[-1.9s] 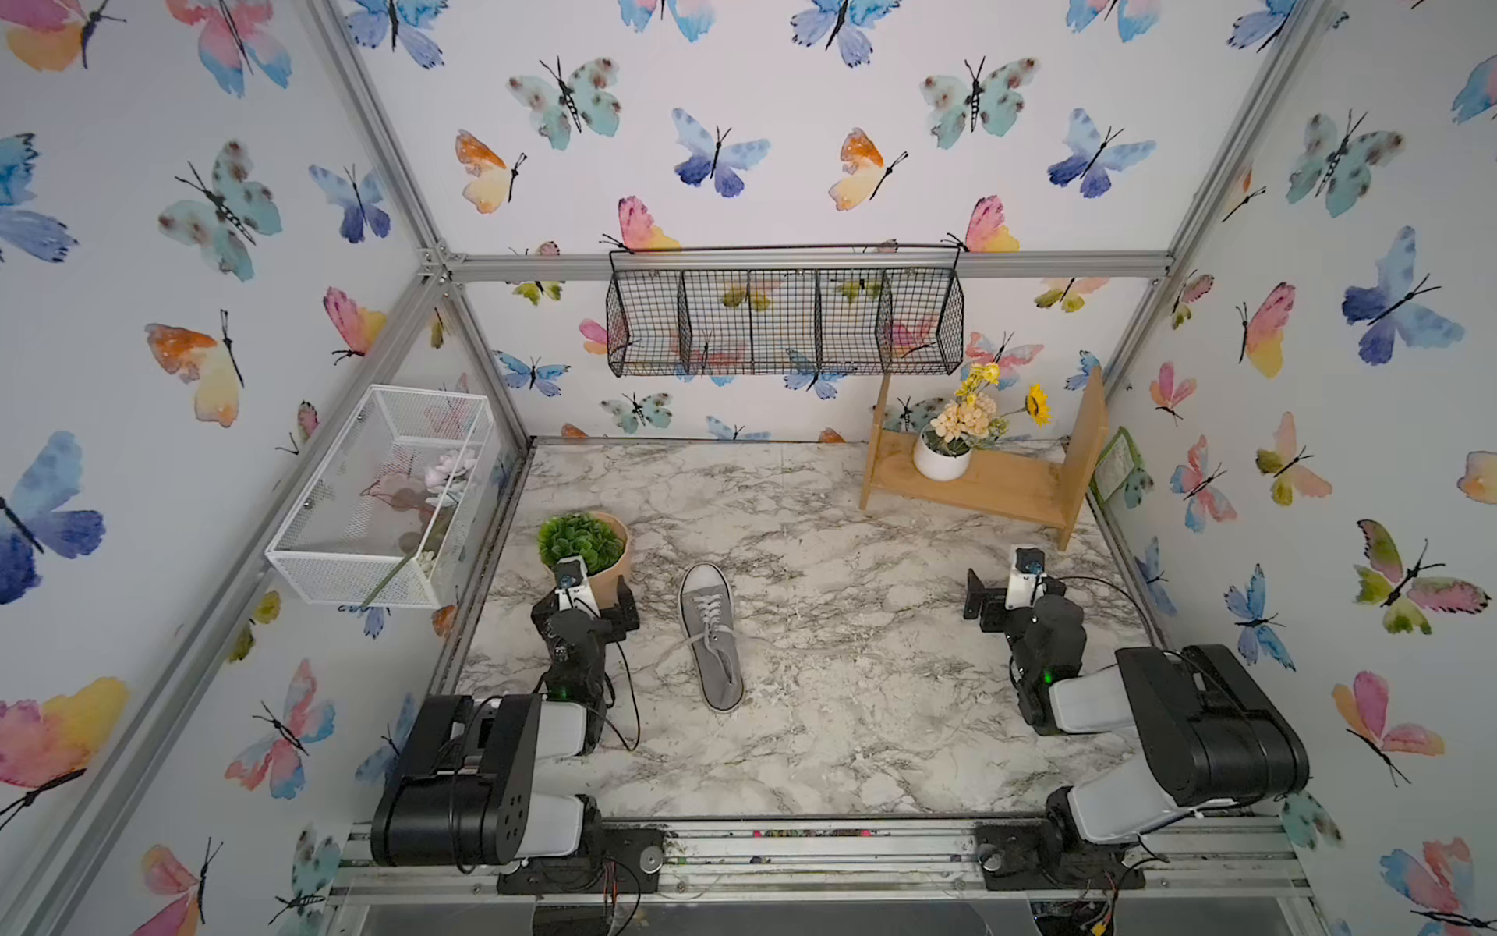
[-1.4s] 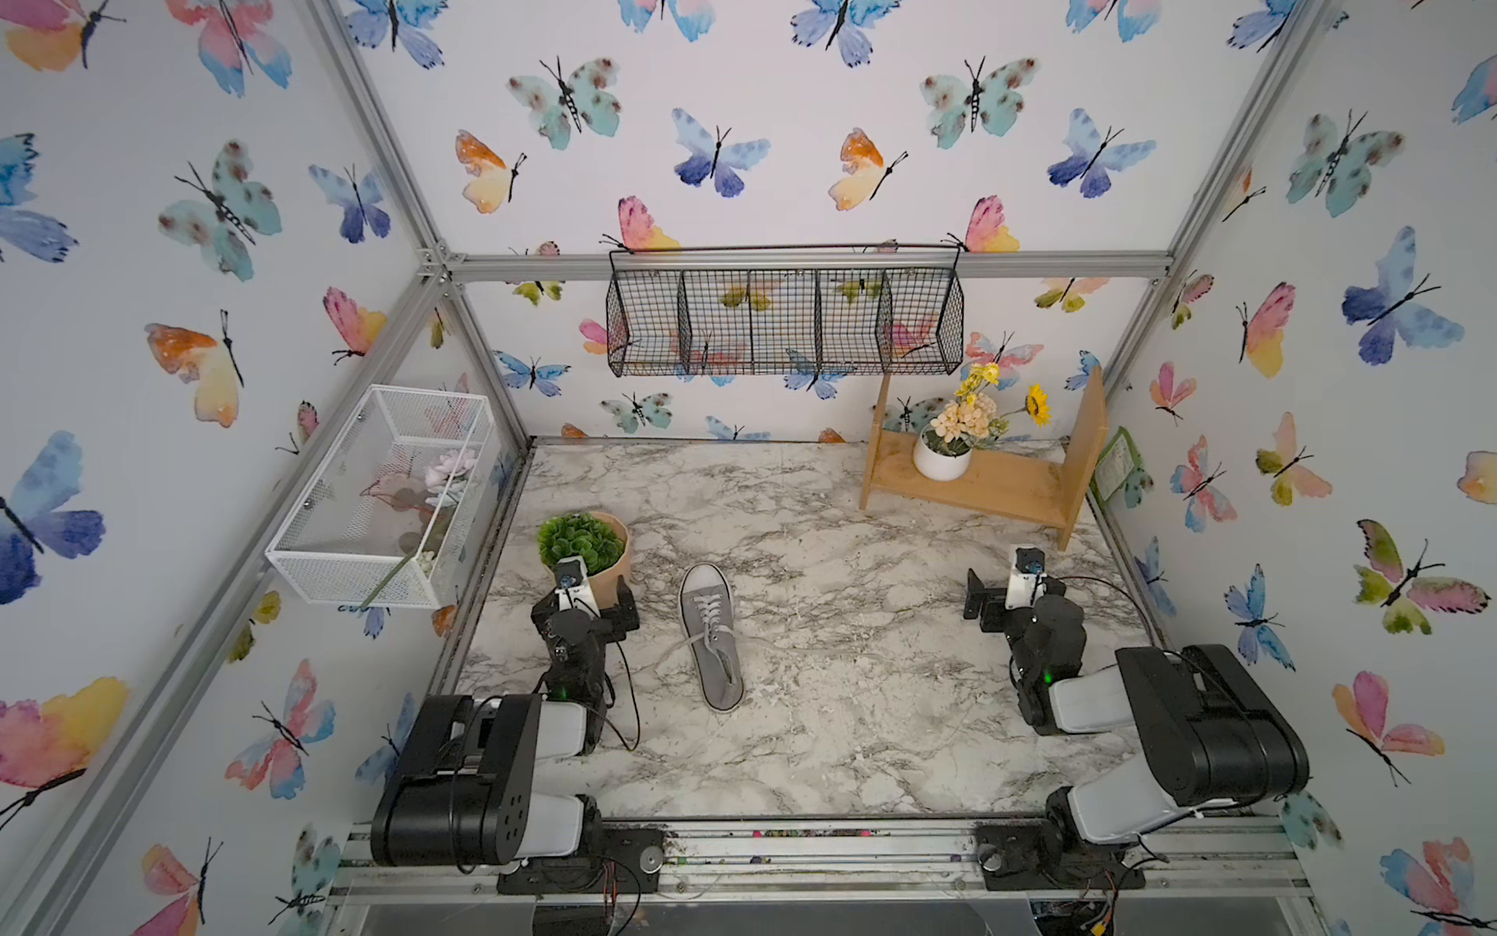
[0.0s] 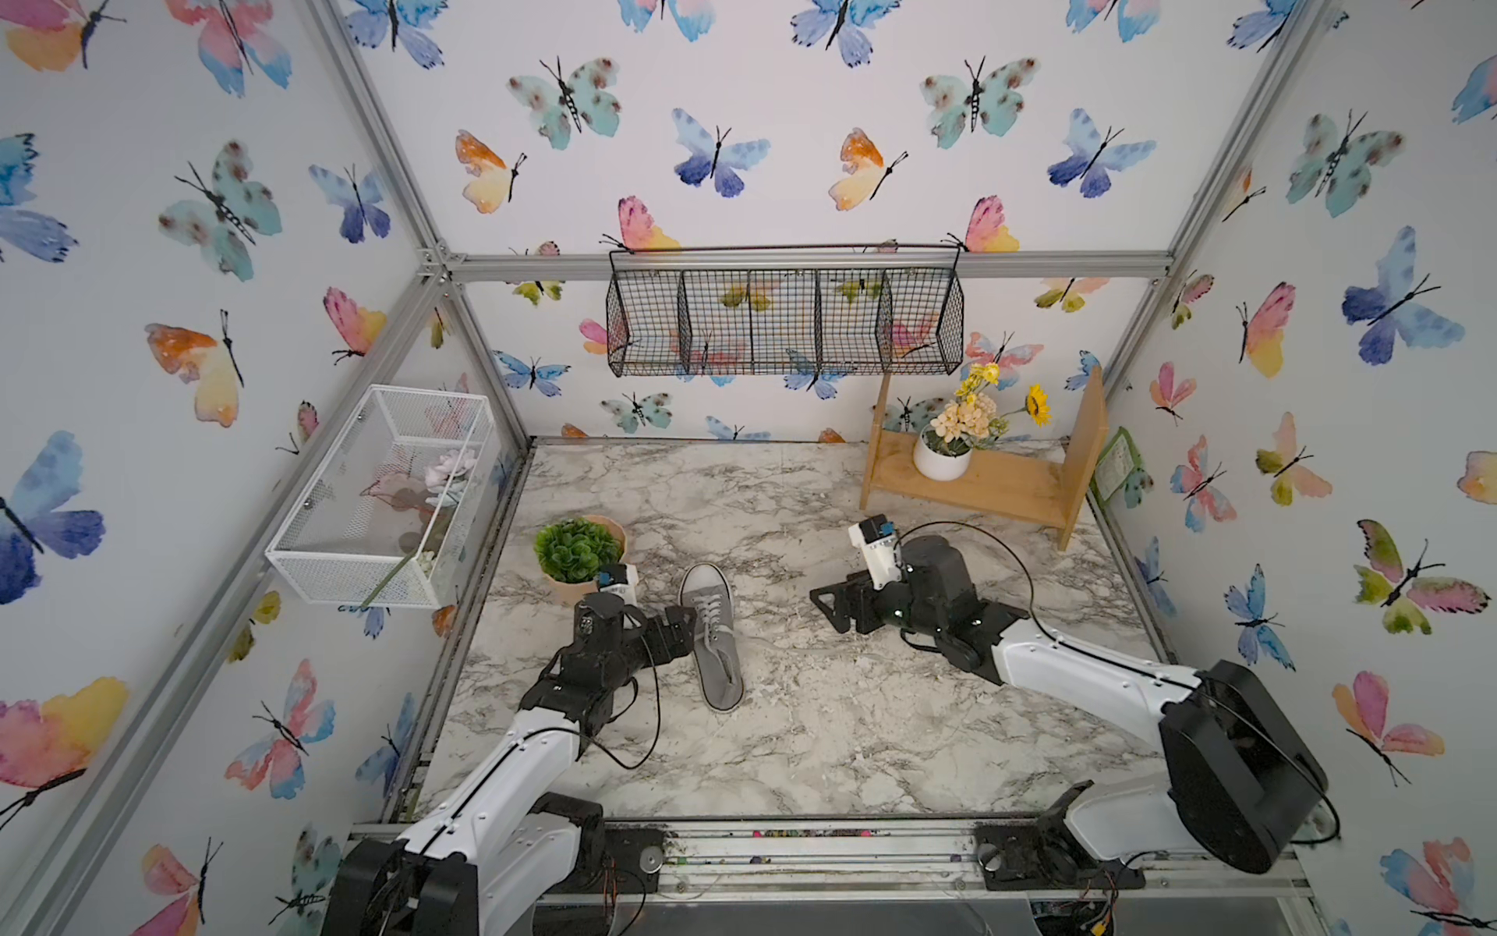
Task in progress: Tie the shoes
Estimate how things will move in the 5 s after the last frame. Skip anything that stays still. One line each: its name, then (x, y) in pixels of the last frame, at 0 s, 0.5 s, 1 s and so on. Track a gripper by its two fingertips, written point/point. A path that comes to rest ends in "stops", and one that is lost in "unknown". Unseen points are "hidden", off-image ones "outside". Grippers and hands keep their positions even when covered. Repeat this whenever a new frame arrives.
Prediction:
gray sneaker with white laces: (711, 634) (711, 634) (730, 641) (766, 643) (815, 636) (805, 635) stops
left gripper: (681, 608)/(697, 620) (681, 613)/(697, 622) (685, 617)/(703, 627) (699, 622)/(718, 633) (719, 629)/(737, 645) (698, 638)/(713, 666) (681, 651)/(695, 686) (673, 665)/(689, 700) (671, 669)/(688, 704) (664, 662)/(685, 690) (664, 660)/(688, 683)
right gripper: (809, 594)/(847, 578) (723, 655)/(744, 636) (753, 657)/(766, 645) (798, 658)/(804, 651) (844, 661)/(848, 654) (816, 666)/(821, 659) (809, 662)/(818, 649) (847, 654)/(854, 632) (865, 655)/(870, 632) (865, 672)/(868, 646) (879, 686)/(877, 655)

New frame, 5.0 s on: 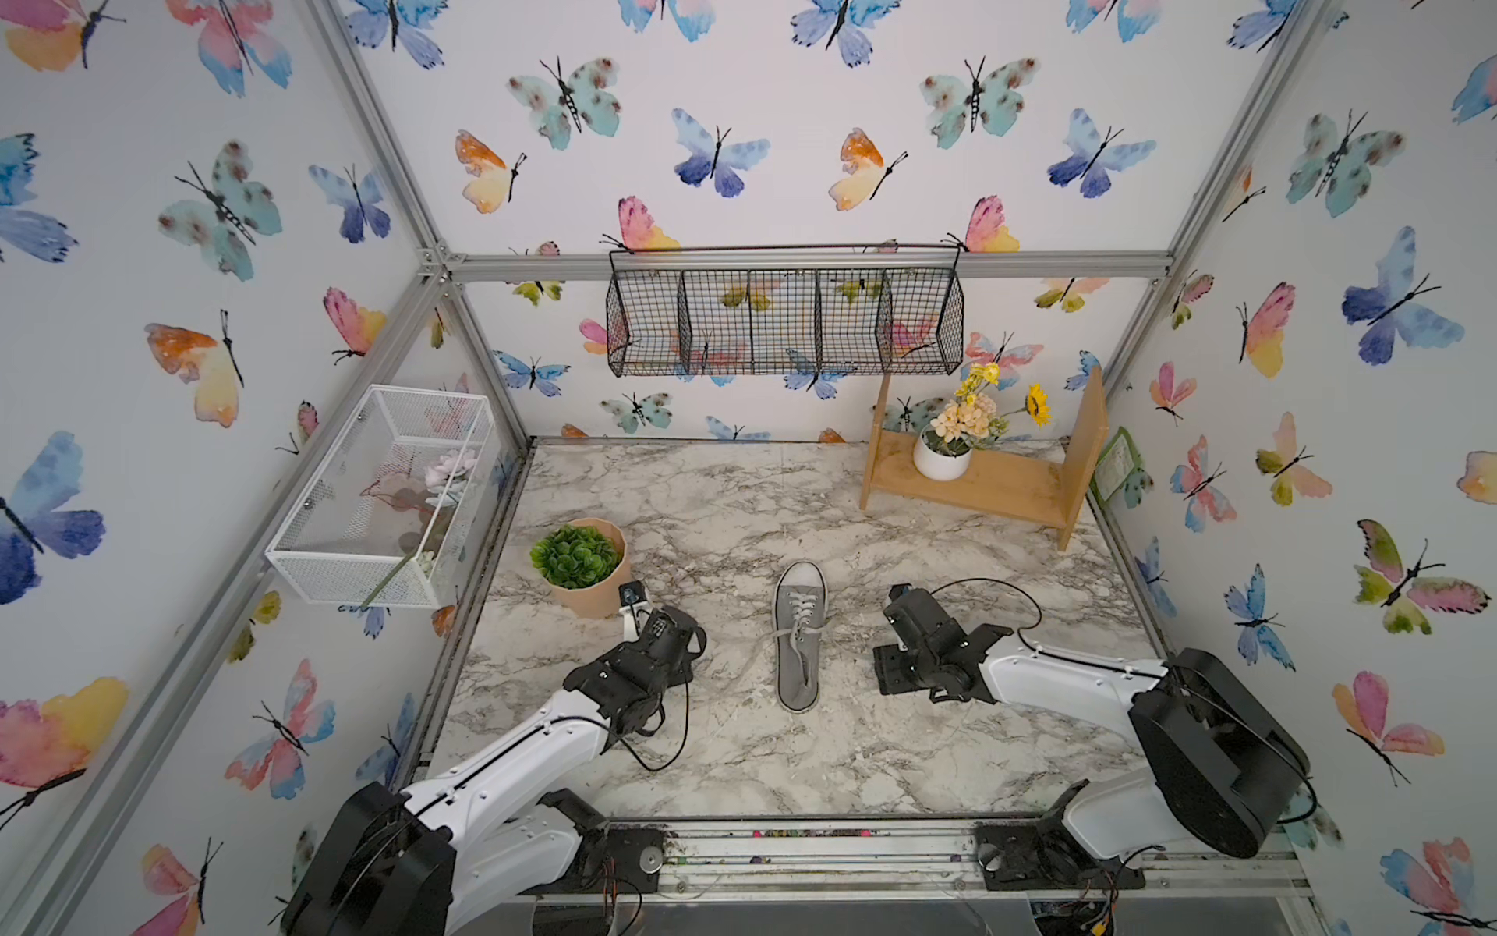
left gripper: (664, 660)/(688, 683) (668, 655)/(691, 673) (671, 646)/(694, 660) (671, 625)/(697, 634) (671, 662)/(695, 681) (683, 660)/(706, 674) (688, 656)/(710, 670) (690, 635)/(713, 644) stops
right gripper: (879, 686)/(877, 655) (885, 679)/(882, 650) (888, 671)/(886, 643) (875, 592)/(879, 571) (858, 583)/(861, 562) (858, 592)/(861, 571) (858, 596)/(861, 575) (841, 557)/(832, 526) (802, 569)/(789, 542) (787, 581)/(773, 562) (781, 585)/(767, 571)

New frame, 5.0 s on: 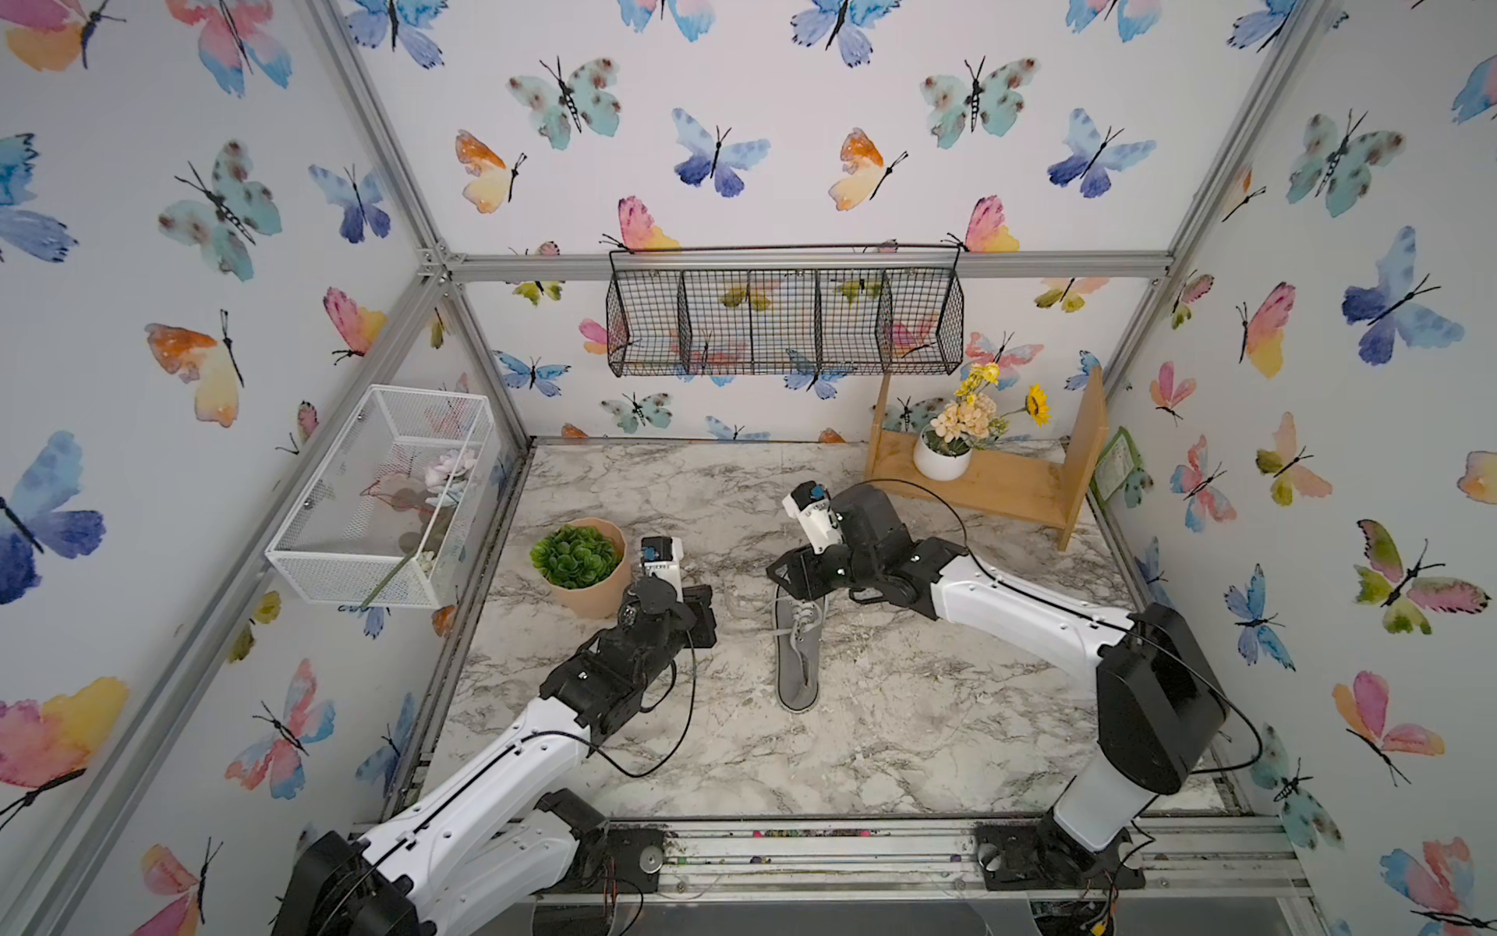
left gripper: (697, 629)/(716, 639) (772, 606)/(784, 612) (840, 596)/(848, 599) (866, 612)/(871, 612) (822, 589)/(827, 591) (786, 593)/(790, 596) (782, 603)/(786, 606) (777, 613)/(782, 616) (771, 614)/(775, 618) stops
right gripper: (781, 585)/(767, 571) (850, 598)/(840, 580) (907, 610)/(900, 587) (919, 619)/(914, 594) (893, 622)/(884, 603) (876, 629)/(868, 613) (871, 628)/(863, 613) (866, 627)/(859, 613) (843, 612)/(837, 602) (814, 604)/(812, 599) (812, 611)/(812, 606)

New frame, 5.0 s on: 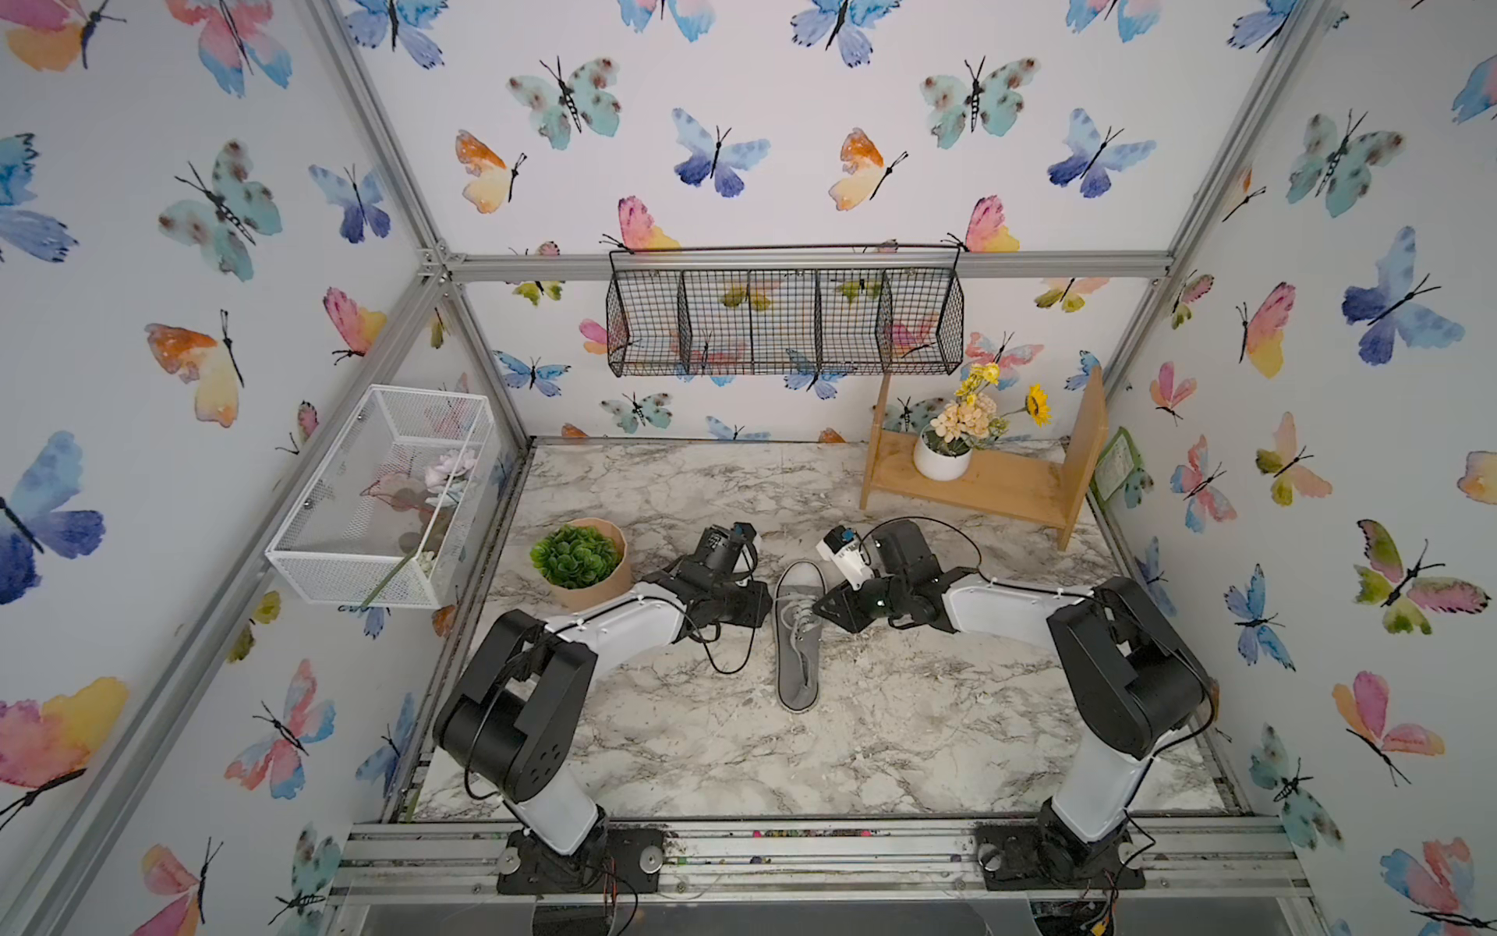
left gripper: (767, 613)/(770, 618) (773, 606)/(775, 610) (790, 597)/(792, 603) stops

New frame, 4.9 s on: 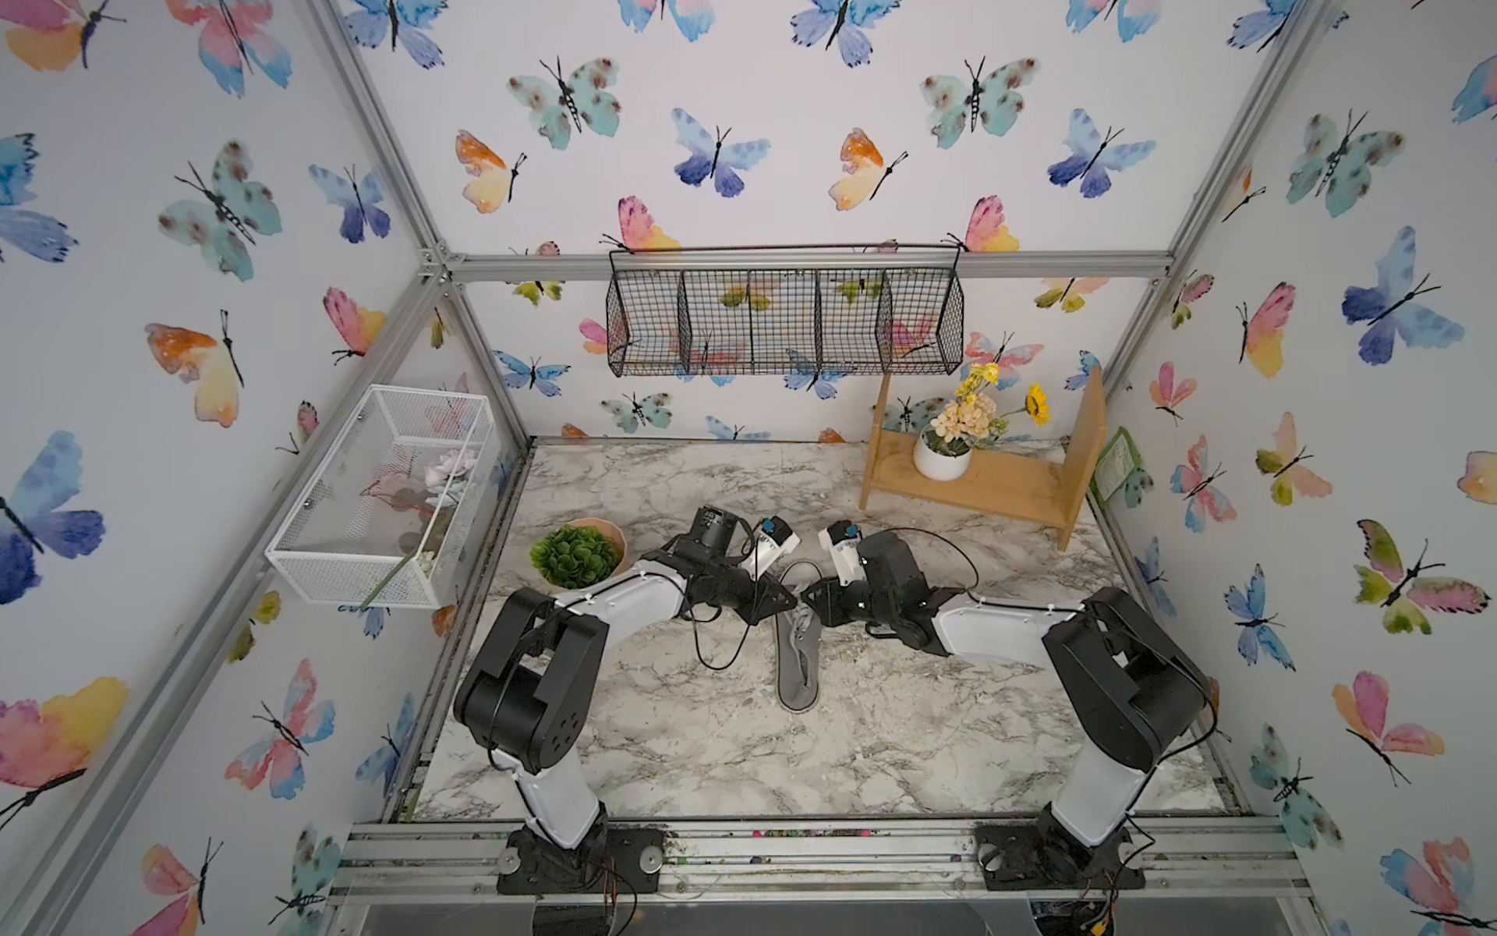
right gripper: (802, 604)/(800, 592) (791, 615)/(791, 605) (788, 630)/(788, 620) (800, 624)/(800, 617) (809, 620)/(809, 615) (828, 606)/(828, 601) (807, 629)/(807, 622) (800, 631)/(800, 624) (800, 628)/(800, 622) (801, 618)/(801, 613) (806, 613)/(806, 608)

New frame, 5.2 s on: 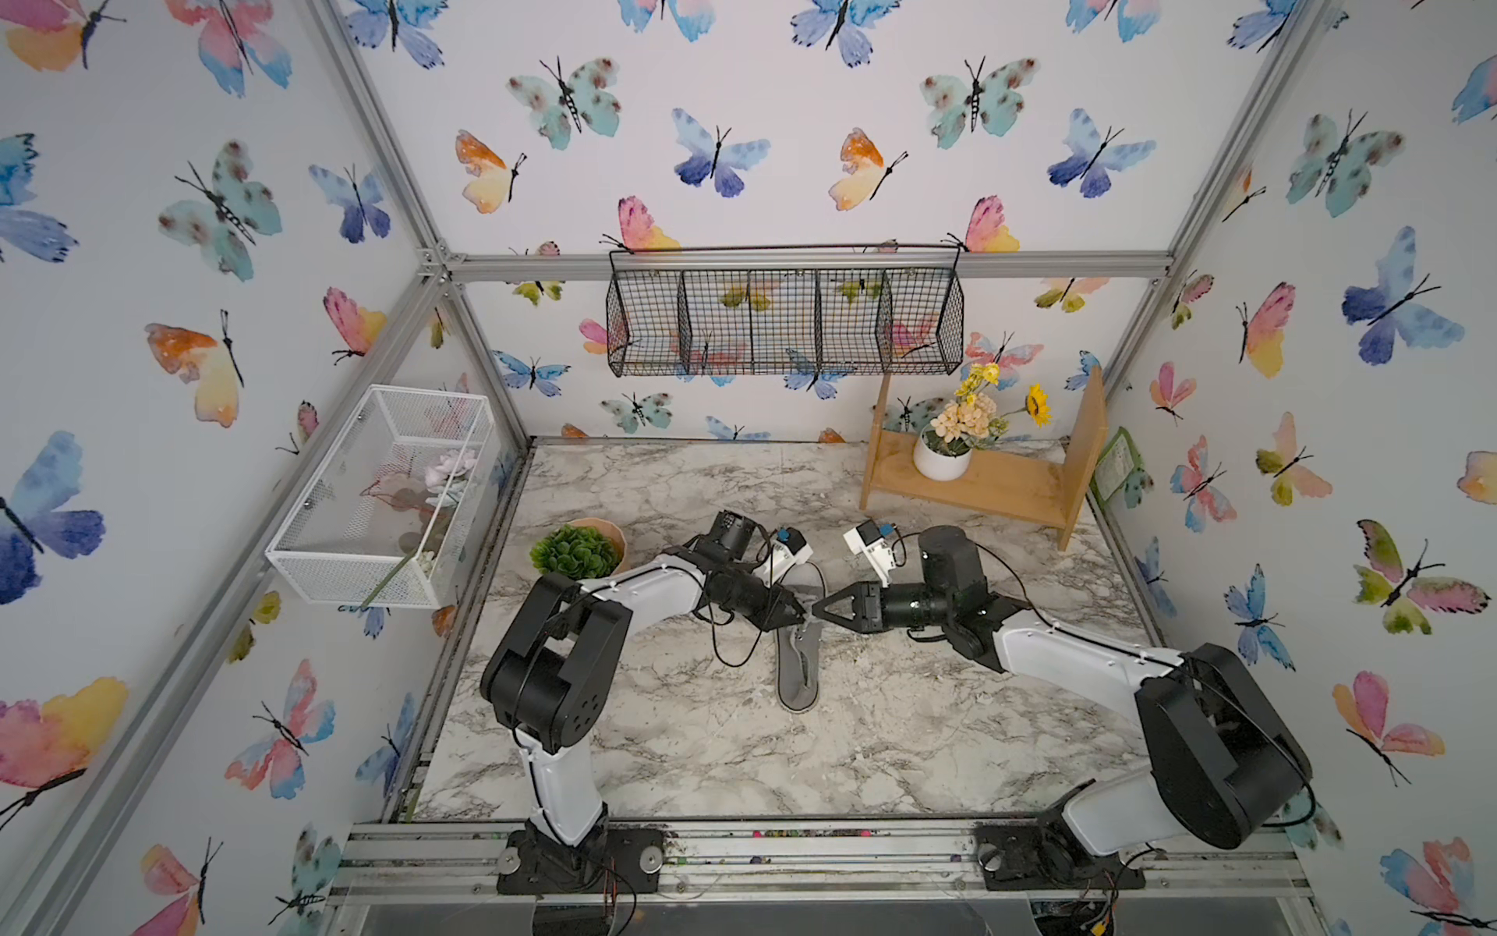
left gripper: (809, 615)/(809, 618) (809, 615)/(809, 618) (809, 615)/(809, 618) (809, 615)/(809, 618) (805, 615)/(805, 618) (800, 615)/(800, 618) (800, 615)/(800, 618) (800, 615)/(800, 618) (800, 615)/(800, 618) (798, 618)/(800, 625) (745, 605)/(743, 629)
right gripper: (809, 613)/(809, 608) (846, 615)/(846, 610) (844, 631)/(844, 626) (833, 648)/(832, 639) (868, 634)/(862, 617) (888, 619)/(882, 598) (880, 628)/(873, 608) (875, 644)/(868, 625) (877, 648)/(868, 625) (884, 637)/(877, 613) (889, 630)/(884, 607)

